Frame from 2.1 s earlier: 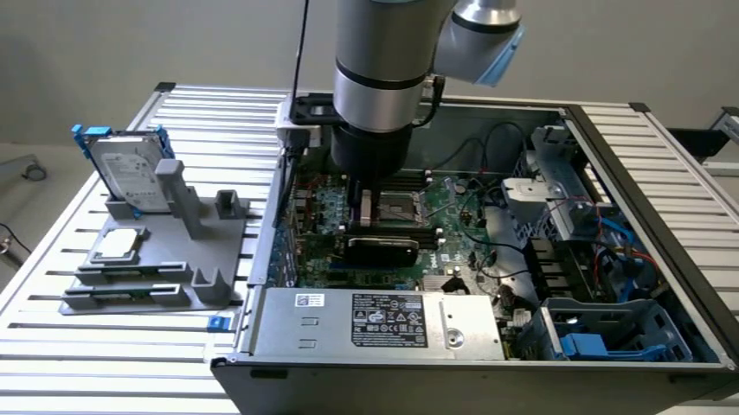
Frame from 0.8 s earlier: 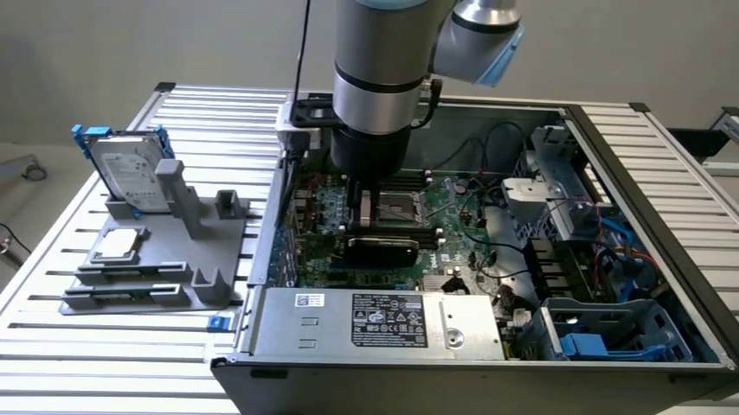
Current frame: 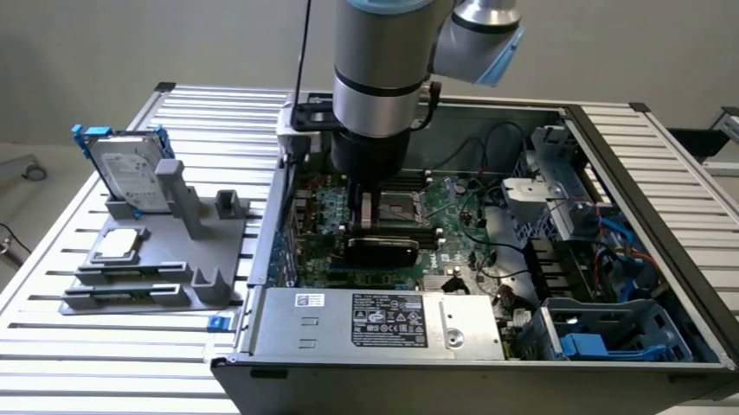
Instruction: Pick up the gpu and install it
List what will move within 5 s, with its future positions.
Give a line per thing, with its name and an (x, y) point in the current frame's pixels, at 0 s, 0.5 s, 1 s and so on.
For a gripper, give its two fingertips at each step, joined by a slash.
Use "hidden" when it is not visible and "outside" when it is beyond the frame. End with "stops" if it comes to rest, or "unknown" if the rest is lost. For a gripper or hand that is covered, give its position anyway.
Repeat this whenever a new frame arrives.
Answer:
gripper: (358, 232)/(358, 232) (358, 233)/(358, 233) (358, 234)/(358, 235) (358, 235)/(358, 236) (358, 235)/(358, 235) (358, 231)/(358, 231) (355, 229)/(355, 229) (348, 230)/(348, 230) (339, 230)/(339, 230) (331, 230)/(331, 230) (325, 230)/(325, 230)

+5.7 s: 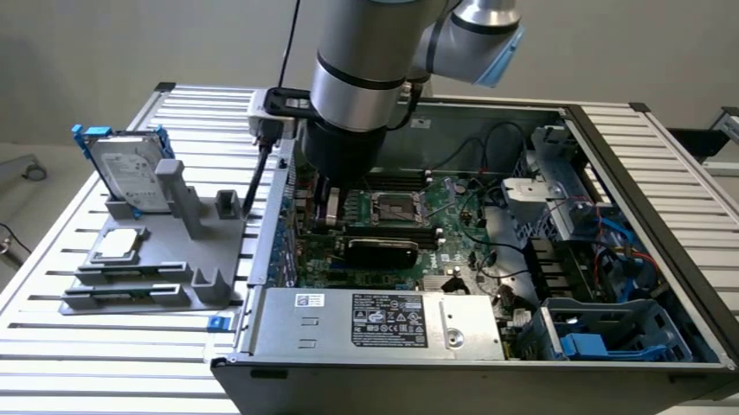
gripper: (321, 230)/(321, 231) (317, 230)/(317, 230) (314, 229)/(314, 229) (312, 227)/(312, 227) (310, 226)/(310, 226) (308, 226)/(308, 227) (307, 226)/(307, 226) stops

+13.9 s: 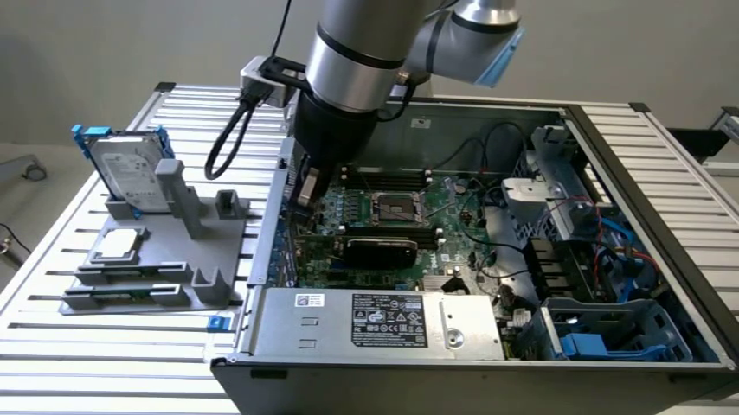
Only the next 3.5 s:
gripper: (301, 220)/(301, 220) (306, 218)/(306, 218) (315, 218)/(315, 218) (326, 218)/(326, 218) (338, 218)/(338, 219) (349, 218)/(349, 219) (357, 218)/(357, 218) (360, 217)/(360, 217)

